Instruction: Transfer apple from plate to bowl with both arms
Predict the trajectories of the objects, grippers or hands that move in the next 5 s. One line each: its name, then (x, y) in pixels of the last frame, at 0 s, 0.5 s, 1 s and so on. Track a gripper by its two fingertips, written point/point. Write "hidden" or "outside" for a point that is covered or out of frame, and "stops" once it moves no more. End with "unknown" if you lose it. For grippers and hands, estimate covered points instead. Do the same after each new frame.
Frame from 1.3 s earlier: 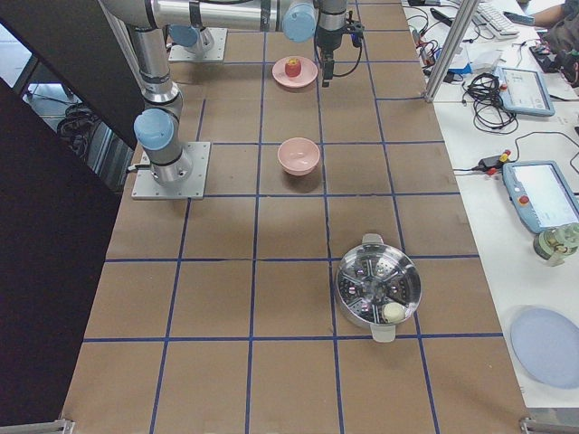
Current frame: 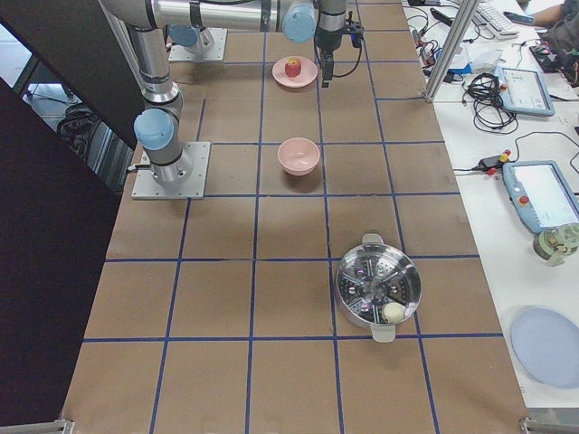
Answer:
red-yellow apple: (293, 68) hidden hidden hidden (293, 67) (298, 50) (303, 32) (305, 28) (305, 27) (305, 30) (305, 35)
pink bowl: (299, 156) (299, 156) (299, 156) (299, 156) (299, 155) (302, 130) (304, 105) (304, 104) (302, 108) stops
robot's left gripper: outside (300, 2)/(301, 13) (295, 39)/(296, 52) (294, 53)/(294, 66) (292, 59)/(292, 72) (296, 57)/(296, 67) (303, 28)/(302, 39) (305, 19)/(306, 30) (306, 20)/(307, 30) (304, 21)/(306, 32) (303, 29)/(306, 40)
robot's right gripper: (322, 69)/(324, 86) (321, 73)/(323, 90) (316, 118)/(318, 135) (308, 156)/(310, 174) (302, 170)/(304, 182) (304, 158)/(304, 159) (305, 124)/(305, 125) (302, 115)/(302, 116) (300, 122)/(300, 123) (300, 122)/(299, 128) (318, 109)/(315, 128)

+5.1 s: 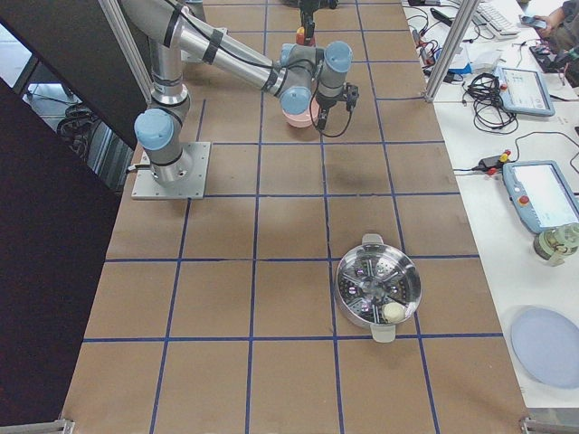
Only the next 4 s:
red-yellow apple: (305, 36) (303, 63) (301, 90) (299, 105) (297, 109) stops
robot's left gripper: (303, 33)/(306, 43) (306, 69)/(312, 79) (299, 93)/(307, 103) (295, 98)/(302, 108) (295, 88)/(304, 102) (305, 44)/(310, 58) outside/(307, 3) outside outside
robot's right gripper: (323, 106)/(320, 126) (341, 96)/(339, 115) (337, 106)/(335, 123) (336, 111)/(333, 128) (335, 112)/(333, 128) (335, 102)/(333, 119) (333, 76)/(332, 94) (336, 65)/(334, 83) (337, 61)/(335, 78)

